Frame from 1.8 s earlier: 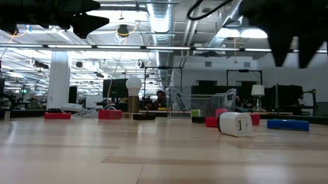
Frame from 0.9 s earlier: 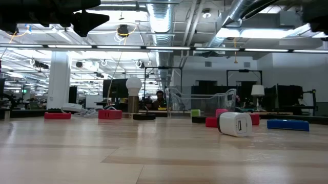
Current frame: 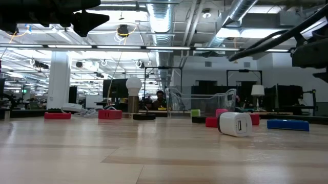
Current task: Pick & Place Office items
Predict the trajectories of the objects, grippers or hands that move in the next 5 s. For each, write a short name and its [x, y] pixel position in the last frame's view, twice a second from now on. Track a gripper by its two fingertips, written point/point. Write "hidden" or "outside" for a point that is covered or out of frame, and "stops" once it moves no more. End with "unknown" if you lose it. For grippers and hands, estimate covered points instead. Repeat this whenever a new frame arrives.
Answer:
pink USB charger: hidden hidden [292, 96] [220, 75] [206, 92] [205, 101] [214, 111] [217, 113] stops
green USB charger: [195, 113] [195, 113] [195, 113] [195, 113] [195, 113] [195, 113] [188, 113] stops
robot's left gripper: [109, 17]/[100, 3] [109, 17]/[100, 3] [102, 24]/[92, 12] [99, 28]/[88, 17] [98, 28]/[88, 18] [99, 29]/[88, 19] [99, 30]/[89, 20] [97, 38]/[86, 29] [97, 36]/[85, 26] stops
robot's right gripper: outside outside [279, 96]/[290, 97] [205, 72]/[211, 74] [204, 92]/[209, 93] [202, 104]/[207, 105] [193, 84]/[202, 86] [198, 66]/[205, 69] [246, 77]/[261, 78] [256, 109]/[274, 102] [246, 107]/[248, 99]

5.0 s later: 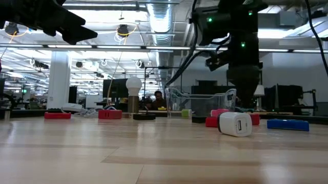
green USB charger: [187, 113] [187, 113] [187, 113] [187, 113] [187, 113] [187, 113] [187, 113] [187, 113] [187, 113] [181, 113] [175, 113]
red rectangular block: [247, 119] [247, 119] [247, 119] [221, 98] [187, 71] [173, 55] [190, 66] [204, 91] [206, 103] [205, 110] [204, 114]
red rectangular block: [218, 122] [218, 122] [218, 122] [204, 123] [187, 125] [180, 125] stops
robot's left gripper: [98, 35]/[86, 24] [97, 35]/[86, 24] [97, 35]/[86, 23] [97, 35]/[86, 24] [98, 34]/[86, 22] [97, 29]/[84, 15] stops
robot's right gripper: [246, 107]/[248, 99] [252, 116]/[245, 110] [248, 123]/[240, 117] [249, 125]/[246, 124] [196, 91]/[197, 94] [159, 46]/[166, 50] [186, 67]/[195, 70] [197, 91]/[206, 93] [200, 105]/[210, 105] [197, 104]/[210, 105] [186, 94]/[201, 96]

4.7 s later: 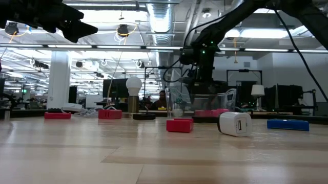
white USB charger: [235, 124] [235, 124] [235, 124] [235, 124] [235, 124] [236, 124] [230, 80] [215, 44] [197, 66] [196, 93] [194, 99]
robot's right gripper: [192, 104]/[208, 105] [183, 77]/[196, 80] [179, 52]/[193, 60] [214, 67]/[235, 74] [228, 125]/[251, 120] [225, 127]/[240, 123] [228, 102]/[235, 100] [208, 42]/[214, 43] [198, 72]/[203, 73] [191, 98]/[196, 99] [190, 100]/[195, 101]

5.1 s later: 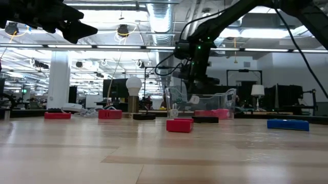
white USB charger: [194, 100] [190, 113] stops
red rectangular block: [110, 114] [110, 114] [110, 114] [110, 114] [110, 114] [110, 114] [110, 114] [110, 114] [111, 110] [116, 89] [143, 81]
robot's left gripper: [98, 31]/[84, 17] [98, 31]/[84, 18] [96, 37]/[82, 25] [95, 45]/[85, 35] [104, 70]/[109, 65] [109, 93]/[121, 96] [105, 103]/[120, 102] [104, 117]/[117, 118] [108, 117]/[115, 118] [112, 83]/[115, 79] [161, 60]/[164, 51]
robot's right gripper: [190, 100]/[195, 101] [192, 100]/[200, 100] [190, 83]/[196, 85] [202, 62]/[207, 65] [205, 40]/[211, 46] [216, 26]/[221, 33] [227, 11]/[230, 20] [227, 8]/[231, 17] outside/[238, 10] outside outside

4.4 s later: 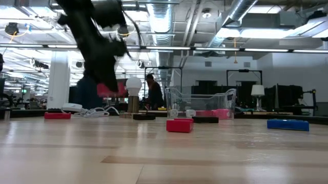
red rectangular block: [111, 90] [138, 83] [164, 76] [190, 68] [188, 74] [187, 80] [186, 86] [193, 96] [201, 109] [200, 113] [200, 113]
robot's left gripper: [112, 94]/[116, 92] [149, 58]/[150, 47] [185, 59]/[190, 53] [190, 70]/[194, 66] [186, 80]/[191, 76] [186, 83]/[191, 79] [185, 86]/[190, 82] [186, 84]/[193, 79] [191, 65]/[192, 54] [132, 57]/[129, 48] [91, 79]/[91, 73]
robot's right gripper: outside outside outside outside outside outside outside outside outside outside/[283, 12] outside/[268, 3]

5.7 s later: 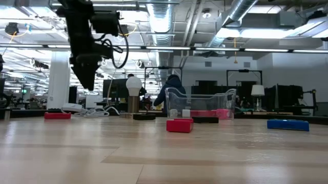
red rectangular block: [57, 116] [57, 116] [57, 116] [57, 114] [56, 112] [58, 108] [52, 92] hidden hidden hidden hidden
robot's left gripper: [87, 88]/[91, 90] [67, 92]/[70, 91] [71, 106]/[70, 106] [67, 110]/[66, 110] [62, 116]/[61, 117] [63, 117]/[63, 117] [68, 98]/[67, 96] outside outside outside outside
robot's right gripper: outside outside/[269, 5] outside outside outside outside outside outside outside stops

